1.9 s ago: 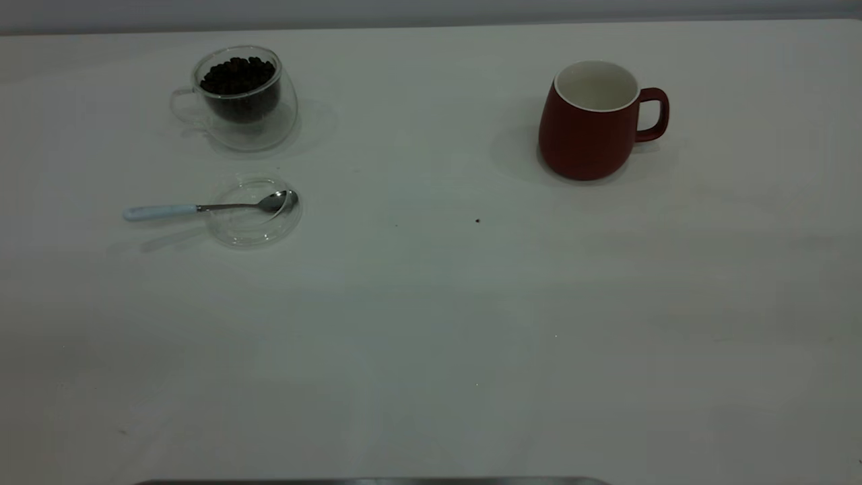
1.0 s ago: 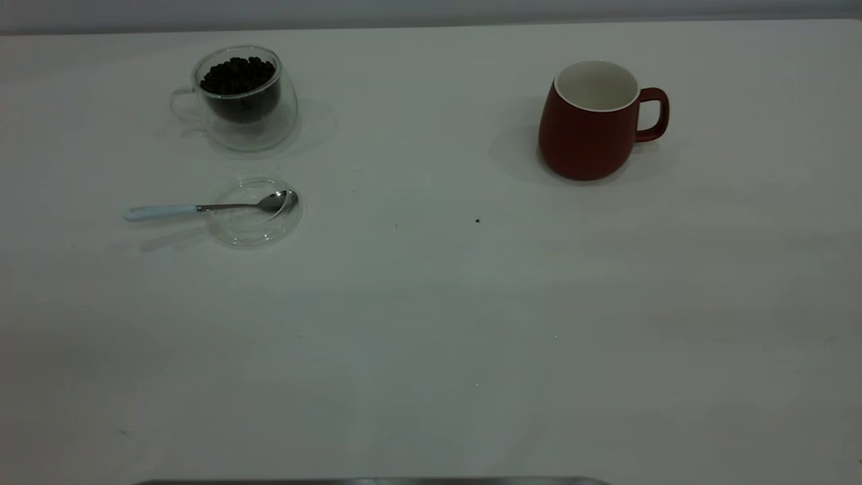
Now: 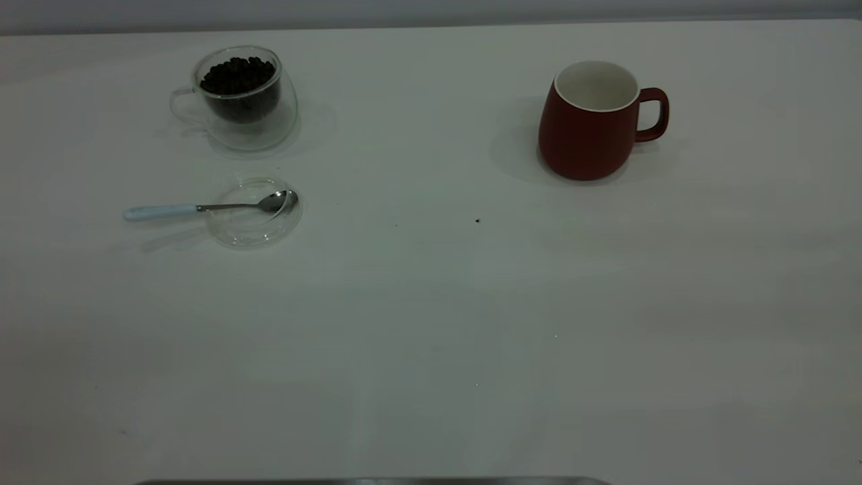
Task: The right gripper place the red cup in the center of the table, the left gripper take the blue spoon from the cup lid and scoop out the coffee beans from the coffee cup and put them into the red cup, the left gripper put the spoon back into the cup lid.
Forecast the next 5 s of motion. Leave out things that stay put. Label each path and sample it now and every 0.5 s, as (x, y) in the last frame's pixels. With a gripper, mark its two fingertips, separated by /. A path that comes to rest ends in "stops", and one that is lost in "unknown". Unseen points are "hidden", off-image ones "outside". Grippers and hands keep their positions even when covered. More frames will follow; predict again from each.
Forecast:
red cup: (599, 120) (599, 120) (599, 120) (599, 120) (599, 120) (597, 121) (575, 124) (535, 131) (491, 139) (452, 144) (439, 147)
robot's right gripper: outside outside outside (713, 23)/(760, 34) (652, 71)/(690, 82) (619, 72)/(654, 87) (582, 80)/(617, 92) (537, 90)/(573, 100) (492, 98)/(531, 106) (445, 100)/(486, 106) (443, 93)/(484, 99)

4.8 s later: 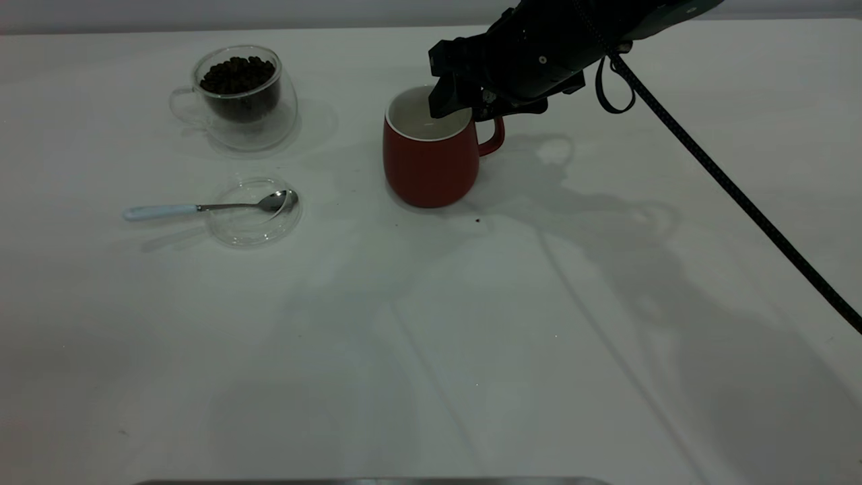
robot's right gripper: (436, 103)/(477, 109) (502, 13)/(545, 14) outside outside outside outside outside stops

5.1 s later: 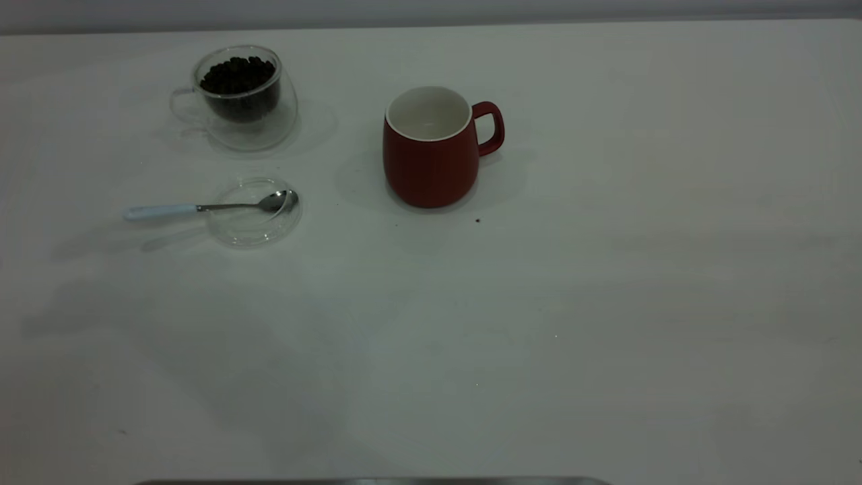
robot's left gripper: outside outside outside (73, 226)/(101, 190) (103, 205)/(129, 169) (103, 217)/(130, 182) (134, 215)/(165, 185) (130, 244)/(163, 210) (137, 236)/(166, 199) (148, 226)/(174, 191) (151, 228)/(175, 198)

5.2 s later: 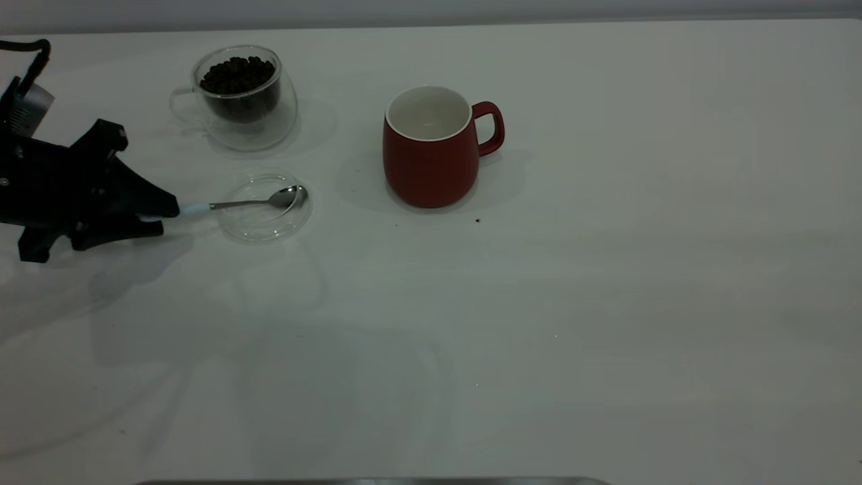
blue-handled spoon: (222, 205) (225, 197) (197, 167) (202, 142) (121, 16) (140, 52) (190, 71) (201, 82) (203, 88) (174, 83) (173, 82)
robot's left gripper: (155, 223)/(170, 206) (164, 215)/(173, 202) (143, 167)/(150, 159) (128, 147)/(134, 136) (32, 6)/outside (79, 58)/(81, 48) (139, 77)/(142, 68) (152, 96)/(155, 87) (158, 103)/(160, 93) (115, 95)/(115, 84) (116, 100)/(116, 88)

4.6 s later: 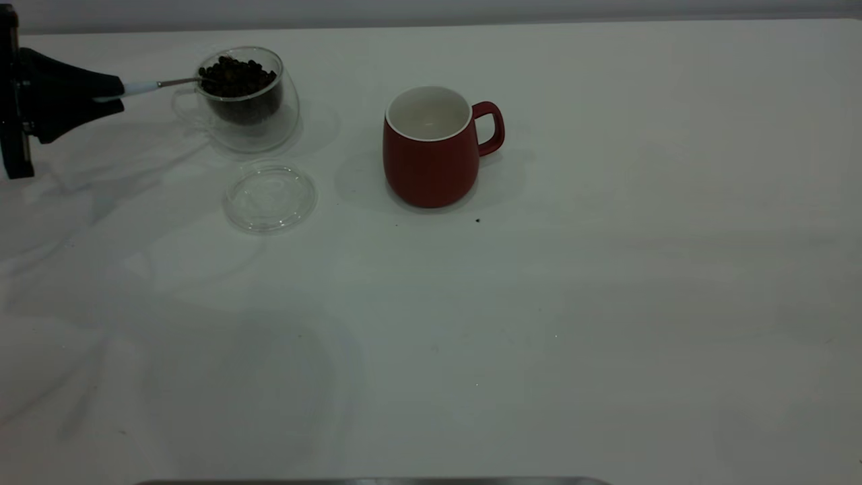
blue-handled spoon: (170, 82) (174, 82) (176, 67) (184, 68) (232, 72) (275, 80) (317, 88) (343, 95) (357, 100) (357, 92) (354, 81)
robot's left gripper: (114, 97)/(114, 86) (116, 98)/(116, 87) (117, 85)/(115, 73) (123, 85)/(122, 73) (173, 88)/(172, 76) (219, 94)/(219, 82) (256, 101)/(256, 89) (299, 106)/(300, 95) (300, 110)/(301, 99) (297, 116)/(299, 108) (295, 89)/(297, 84)

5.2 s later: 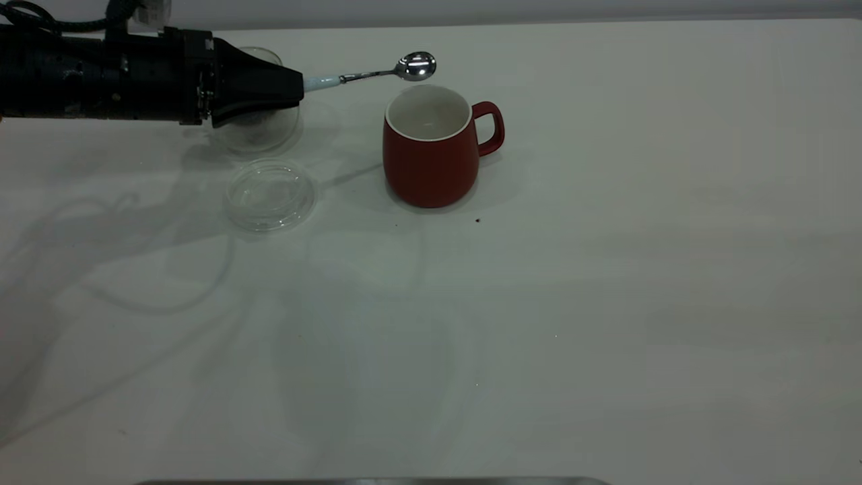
blue-handled spoon: (353, 77) (252, 60) (175, 162) (211, 185) (225, 185) (224, 176) (230, 181) (242, 188) (252, 194) stops
clear glass lid: (269, 198) (269, 198) (269, 198) (282, 197) (287, 195) stops
robot's left gripper: (295, 92)/(298, 87) (189, 76)/(189, 66) (98, 169)/(99, 159) (158, 191)/(160, 183) (162, 195)/(165, 187) (163, 180)/(166, 172) (160, 190)/(170, 161) (170, 198)/(184, 163) (67, 158)/(66, 109) outside outside

